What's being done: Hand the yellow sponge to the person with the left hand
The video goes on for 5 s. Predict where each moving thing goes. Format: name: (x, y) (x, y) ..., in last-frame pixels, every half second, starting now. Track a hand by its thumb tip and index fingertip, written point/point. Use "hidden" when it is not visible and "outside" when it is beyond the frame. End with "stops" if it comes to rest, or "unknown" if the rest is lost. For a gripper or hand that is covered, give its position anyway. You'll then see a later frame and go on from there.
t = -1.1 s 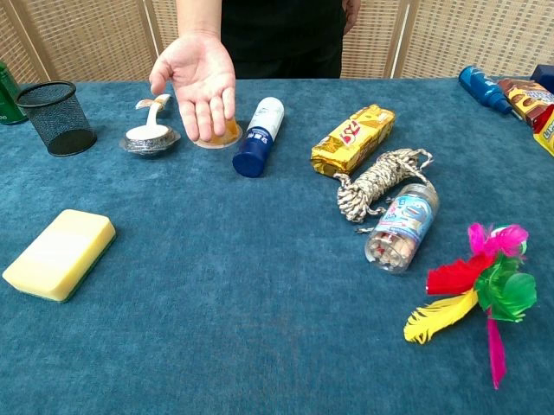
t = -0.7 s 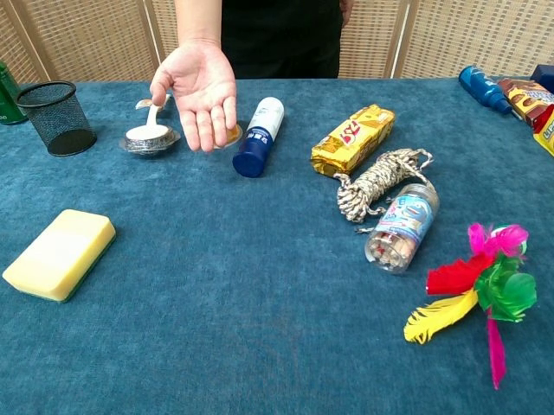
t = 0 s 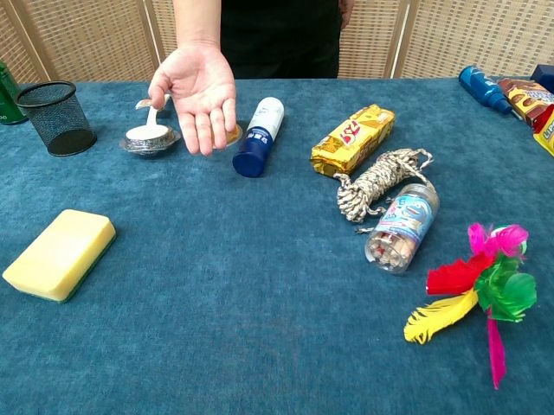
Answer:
yellow sponge: (60, 255) (60, 255) (60, 255) (60, 255) (66, 257) (42, 256) (46, 144) (111, 74) (169, 73) (177, 75) (174, 66)
robot hand: outside (0, 238)/(40, 210) (0, 237)/(79, 214) (5, 251)/(100, 244) (27, 261)/(115, 269) (10, 268)/(87, 273) (16, 161)/(95, 151) (91, 86)/(158, 69) (143, 89)/(216, 67) (145, 112)/(218, 22) outside
human hand on the left: (158, 108)/(194, 153) (160, 111)/(195, 154) (161, 112)/(191, 156) (165, 111)/(196, 154) (164, 112)/(194, 155) (163, 113)/(190, 156) (152, 115)/(179, 159) (138, 117)/(166, 158) (135, 115)/(175, 150) (140, 111)/(183, 146) (138, 95)/(177, 133)

